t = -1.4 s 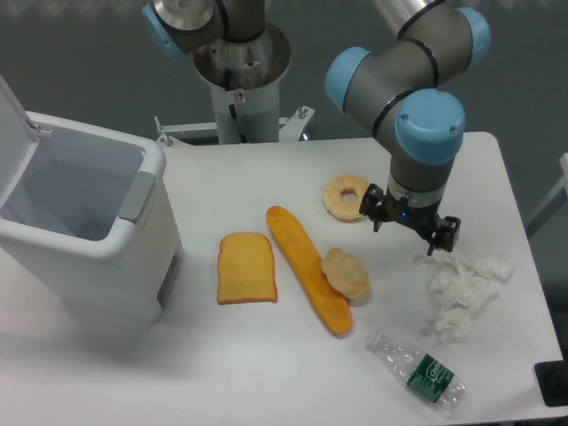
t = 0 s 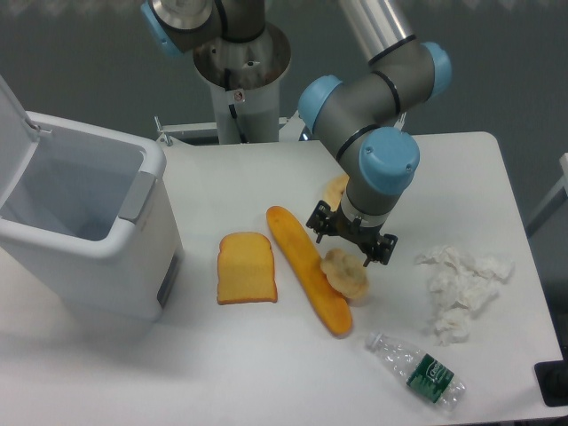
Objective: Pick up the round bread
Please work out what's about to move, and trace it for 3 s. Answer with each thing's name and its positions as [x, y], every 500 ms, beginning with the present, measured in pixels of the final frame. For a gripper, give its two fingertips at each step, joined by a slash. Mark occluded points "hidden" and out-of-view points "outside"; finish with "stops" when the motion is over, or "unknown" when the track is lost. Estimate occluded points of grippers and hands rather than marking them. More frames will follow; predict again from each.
round bread bun: [345, 273] [345, 273] [350, 279] [373, 280] [406, 271] [444, 258] [477, 246]
robot gripper: [318, 242]/[366, 265] [317, 256]/[363, 277] [327, 266]/[358, 279] [355, 267]/[368, 273] [389, 258]/[396, 261] [427, 242]/[434, 245] [460, 228]/[468, 232]

